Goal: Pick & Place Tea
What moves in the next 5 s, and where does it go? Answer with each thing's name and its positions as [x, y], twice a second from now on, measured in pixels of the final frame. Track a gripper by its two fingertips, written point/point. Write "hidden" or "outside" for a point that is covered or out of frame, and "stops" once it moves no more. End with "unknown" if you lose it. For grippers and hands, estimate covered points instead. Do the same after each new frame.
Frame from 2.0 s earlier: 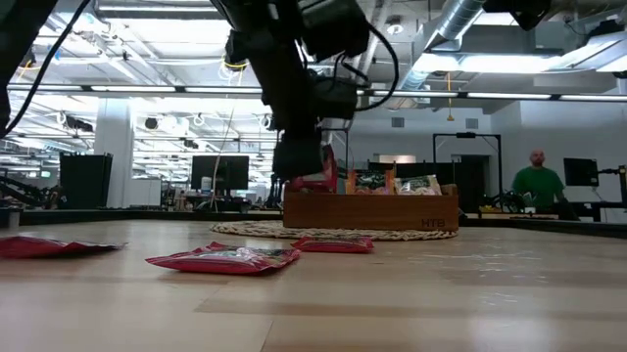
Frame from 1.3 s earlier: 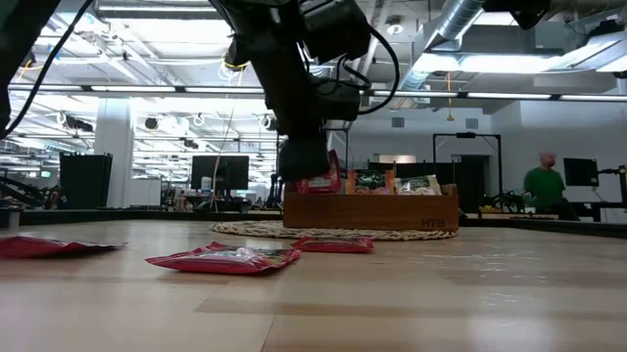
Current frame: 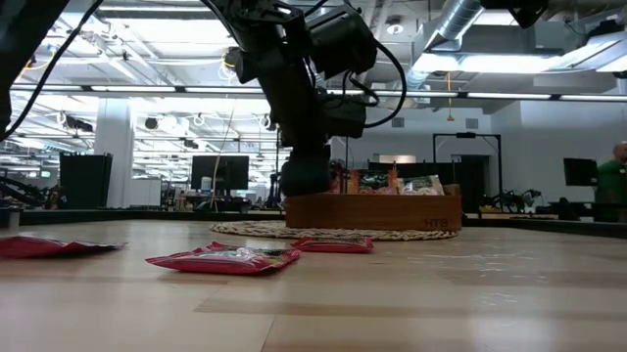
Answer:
robot's left gripper: [324, 172]/[324, 172] [324, 156]/[325, 170] [306, 68]/[303, 88] outside [162, 76]/[164, 74] [112, 161]/[110, 162] [64, 200]/[58, 202] [55, 214]/[38, 220] [82, 174]/[67, 176] [78, 192]/[69, 192] [99, 179]/[93, 178]
robot's right gripper: outside/[481, 3] outside/[481, 2] outside/[481, 1] outside outside outside outside outside stops

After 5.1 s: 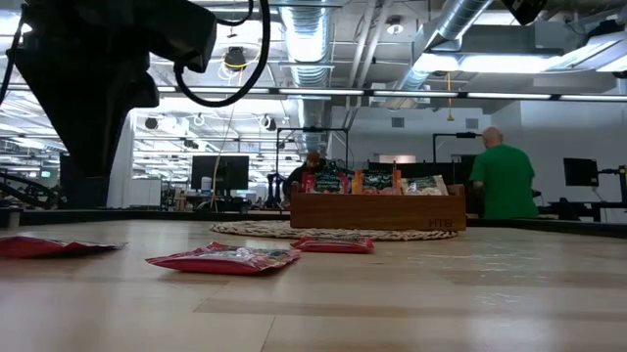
red tea packet: [54, 246] [54, 246] [54, 246] [54, 246] [54, 246] [58, 242] [63, 238] [110, 208] [218, 141] [309, 98] [329, 141]
robot's left gripper: [100, 177]/[95, 176] [109, 178]/[102, 176] [112, 179]/[81, 169] [128, 179]/[94, 176] [92, 214]/[44, 223] [86, 249]/[35, 258] [75, 265]/[42, 272] [77, 240]/[77, 241] [221, 111]/[221, 112] [318, 98]/[318, 99] [335, 141]/[335, 141]

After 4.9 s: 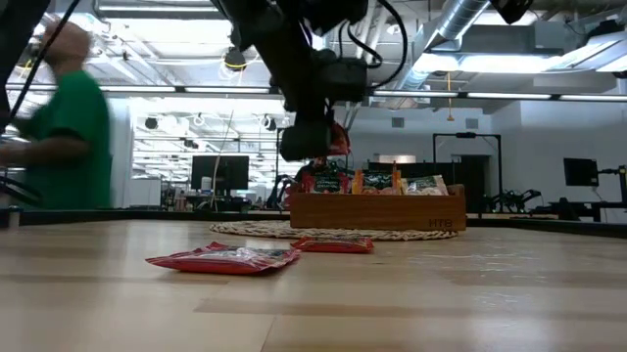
red tea packet: [328, 140] [334, 145] [328, 168] [327, 177] [327, 183] stops
robot's left gripper: [332, 136]/[332, 137] [337, 139]/[337, 140] [332, 160]/[332, 160] [332, 168]/[332, 168] [326, 171]/[326, 171] [327, 178]/[327, 178] [325, 177]/[325, 177] [326, 173]/[325, 182] [323, 162]/[320, 174] [323, 164]/[321, 176] [320, 150]/[321, 161]

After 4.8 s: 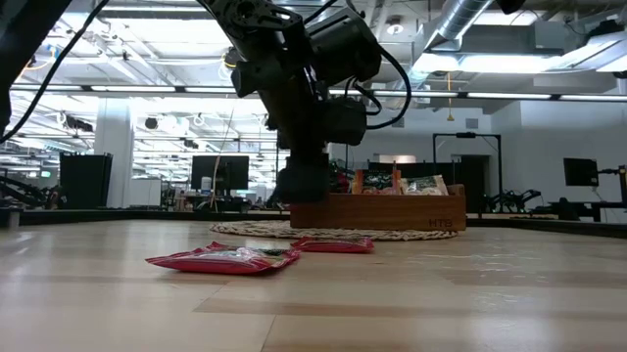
robot's left gripper: [320, 162]/[320, 173] [321, 141]/[324, 150] [320, 163]/[318, 172] [328, 170]/[324, 179] [331, 172]/[327, 178] [333, 173]/[330, 177] [327, 183]/[323, 187] [327, 182]/[324, 186] [329, 174]/[327, 178] [312, 147]/[310, 152] [230, 101]/[232, 99]

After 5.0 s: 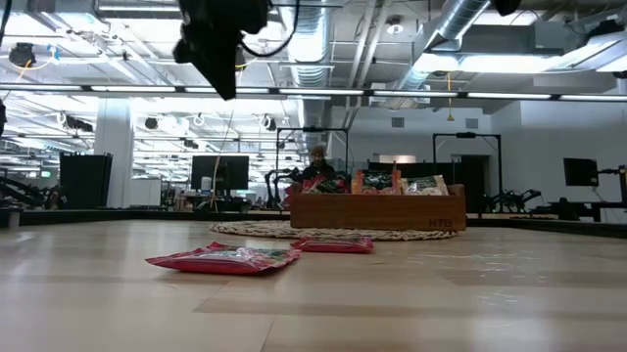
robot's left gripper: [230, 101]/[232, 99] [185, 147]/[187, 148] [176, 167]/[178, 167] [173, 146]/[175, 143] [182, 141]/[184, 138] [182, 141]/[185, 138] [183, 140]/[185, 138] [186, 138]/[188, 136] stops
robot's right gripper: outside [422, 11]/[419, 28] [339, 71]/[340, 84] [310, 139]/[314, 147] [310, 163]/[315, 168] [327, 175]/[331, 177] [321, 179]/[325, 180] [314, 180]/[318, 181] [307, 176]/[311, 178] [329, 175]/[332, 176] [323, 180]/[326, 180]

